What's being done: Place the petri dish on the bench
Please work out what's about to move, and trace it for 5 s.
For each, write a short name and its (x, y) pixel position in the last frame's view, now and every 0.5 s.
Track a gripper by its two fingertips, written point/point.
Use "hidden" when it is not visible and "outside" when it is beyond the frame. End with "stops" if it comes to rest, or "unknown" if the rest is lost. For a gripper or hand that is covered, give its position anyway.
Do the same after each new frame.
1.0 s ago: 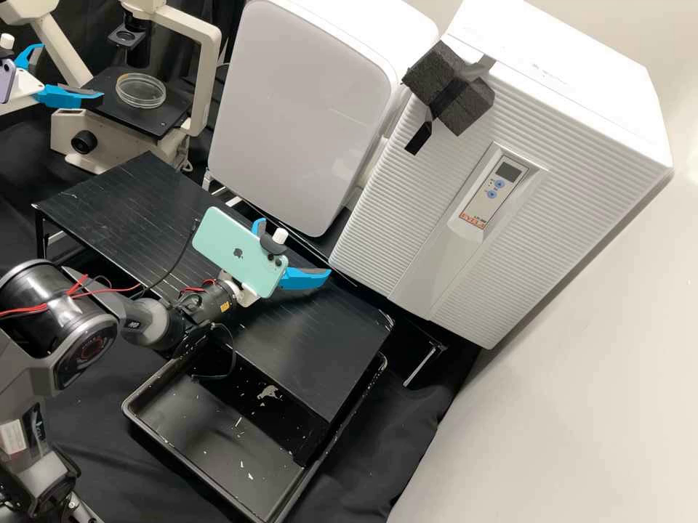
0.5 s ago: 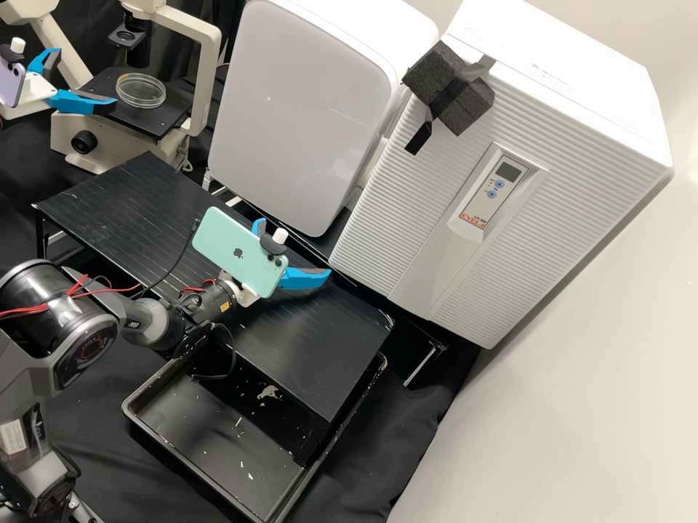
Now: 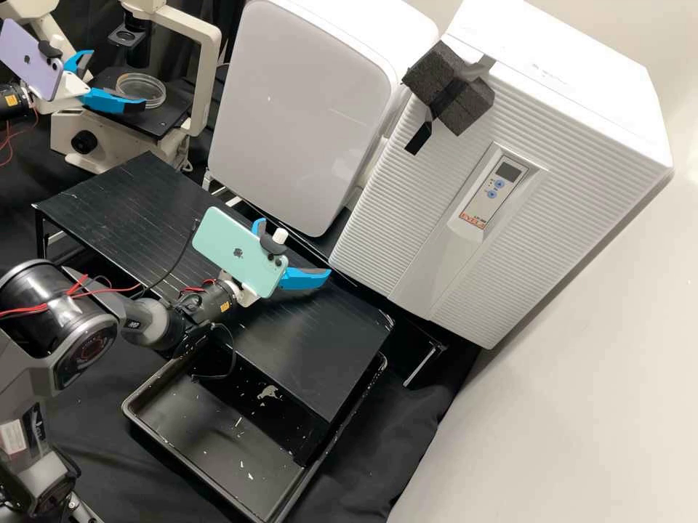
clear petri dish: (141, 90) (141, 90) (141, 90) (141, 90) (140, 89) (139, 86) (138, 84) (139, 111) (154, 151) (174, 194) (196, 238)
left gripper: (146, 101)/(93, 51) (153, 104)/(100, 56) (160, 106)/(108, 60) (163, 106)/(112, 62) (162, 102)/(117, 63) (159, 96)/(123, 66) (157, 94)/(124, 66) (154, 124)/(129, 90) (162, 165)/(149, 126) (178, 209)/(176, 167) (197, 255)/(204, 209)

